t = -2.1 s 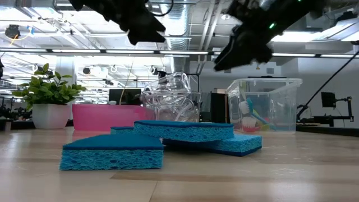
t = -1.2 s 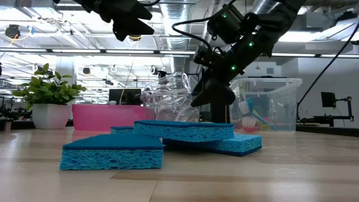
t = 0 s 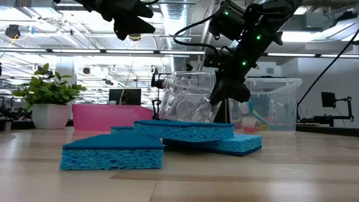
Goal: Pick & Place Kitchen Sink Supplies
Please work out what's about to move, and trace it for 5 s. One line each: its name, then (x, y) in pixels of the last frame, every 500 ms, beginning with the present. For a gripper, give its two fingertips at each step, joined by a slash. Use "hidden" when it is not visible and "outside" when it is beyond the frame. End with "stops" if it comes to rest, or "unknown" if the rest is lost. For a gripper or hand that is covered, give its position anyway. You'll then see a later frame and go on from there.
blue sponge: (136, 133) (136, 133) (136, 133) (136, 133) (136, 133) (136, 133) (137, 133) (137, 133) (136, 119) (134, 98) (132, 77)
robot's left gripper: (154, 30)/(151, 17) (154, 30)/(151, 16) (154, 30)/(151, 16) (154, 30)/(151, 17) (141, 62)/(140, 51) (130, 113)/(132, 112) (125, 129)/(125, 134) (121, 136)/(123, 140) (125, 127)/(125, 127) (140, 55)/(140, 55) (130, 67)/(130, 67)
robot's right gripper: (211, 100)/(211, 96) (209, 91)/(209, 88) (213, 95)/(212, 90) (217, 94)/(215, 84) (223, 86)/(223, 78) (250, 75)/(249, 70) (266, 59)/(266, 56) (263, 59)/(263, 57) stops

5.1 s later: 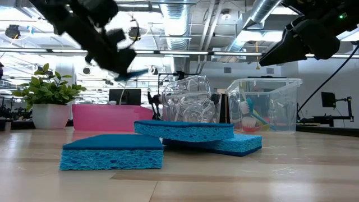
blue sponge: (184, 131) (184, 131) (184, 131) (184, 131) (184, 131) (184, 131) (190, 127) (203, 126) (212, 134) (194, 62) (143, 38)
blue sponge: (213, 144) (213, 144) (213, 144) (213, 144) (213, 144) (213, 144) (217, 144) (224, 145) (226, 145) stops
robot's left gripper: (128, 74)/(129, 74) (119, 98)/(125, 97) (138, 84)/(142, 81) (138, 57)/(127, 45) (147, 108)/(148, 94) (159, 112)/(160, 92) (146, 124)/(147, 104) (171, 142)/(175, 121) (174, 137)/(175, 128) (184, 23)/(184, 22) (118, 30)/(118, 30)
robot's right gripper: (262, 60)/(263, 58) (262, 60)/(262, 58) (262, 61)/(262, 59) (261, 60)/(262, 58) (261, 60)/(261, 59) (271, 75)/(270, 77) (274, 99)/(272, 99) (271, 93)/(269, 94) stops

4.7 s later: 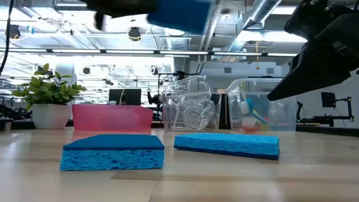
blue sponge: (179, 12) (119, 56) (132, 83) hidden hidden hidden hidden hidden hidden hidden hidden
blue sponge: (227, 145) (227, 145) (227, 145) (227, 145) (227, 145) (227, 145) (219, 144) (209, 136) (191, 53) (187, 45) (187, 50)
robot's left gripper: (159, 6)/(159, 6) (110, 46)/(111, 46) (120, 74)/(123, 73) (116, 81)/(122, 80) (124, 76)/(125, 70) (103, 46)/(98, 35) (105, 36)/(100, 24) (106, 33)/(101, 20) (111, 27)/(106, 14) (147, 34)/(142, 12) (155, 44)/(152, 17)
robot's right gripper: (271, 92)/(269, 94) (272, 92)/(270, 93) (271, 90)/(269, 92) (270, 89)/(268, 91) (264, 79)/(262, 82) (260, 64)/(253, 74) (239, 129)/(230, 131) (223, 172)/(223, 171) (202, 62)/(202, 62) (197, 36)/(197, 36) (199, 38)/(199, 38)

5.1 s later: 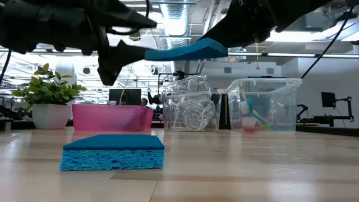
blue sponge: (187, 52) (187, 56) (186, 51) (185, 46) (173, 43) (148, 43) (128, 43) hidden hidden hidden hidden
robot's left gripper: (156, 50)/(154, 24) (155, 57)/(153, 33) (154, 68)/(154, 47) (163, 53)/(162, 27) (163, 45)/(163, 34) (158, 53)/(158, 53) (116, 39)/(117, 39) (122, 78)/(124, 79) (122, 91)/(127, 90) (102, 66)/(96, 52) (102, 71)/(97, 59)
robot's right gripper: (199, 38)/(199, 38) (200, 35)/(200, 35) (201, 32)/(201, 32) (199, 30)/(199, 30) (199, 26)/(199, 26) (202, 28)/(202, 32) (208, 17)/(208, 24) (208, 26)/(208, 30) (208, 37)/(208, 45) (159, 93)/(162, 97) (123, 145)/(128, 144)

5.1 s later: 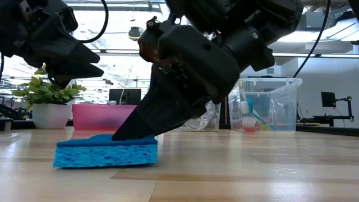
blue sponge: (107, 150) (121, 143) (129, 82) (129, 57) (127, 56) (130, 55) (123, 22) (117, 56) (113, 93) (118, 110) hidden
robot's left gripper: (102, 73)/(98, 60) (103, 71)/(99, 58) (112, 63)/(111, 47) (115, 59)/(114, 43) (132, 75)/(133, 62) (134, 63)/(134, 62) (127, 33)/(127, 32) (120, 63)/(120, 63) (112, 97)/(113, 97) (112, 104)/(117, 102) (121, 58)/(125, 52)
robot's right gripper: (125, 151)/(131, 149) (133, 129)/(133, 129) (152, 29)/(152, 29) (151, 33)/(151, 33) (149, 32)/(149, 32) (149, 29)/(151, 30) outside/(180, 4) outside (226, 9)/(226, 11) (230, 24)/(230, 27) (231, 32)/(232, 34)

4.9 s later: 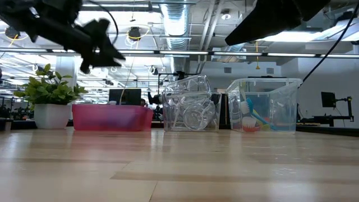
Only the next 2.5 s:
robot's left gripper: (122, 70)/(126, 65) (107, 31)/(103, 22) (91, 25)/(84, 14) (90, 30)/(83, 20) stops
robot's right gripper: (232, 33)/(233, 35) (230, 30)/(231, 30) outside outside (329, 3)/(314, 14) (311, 30)/(302, 38)

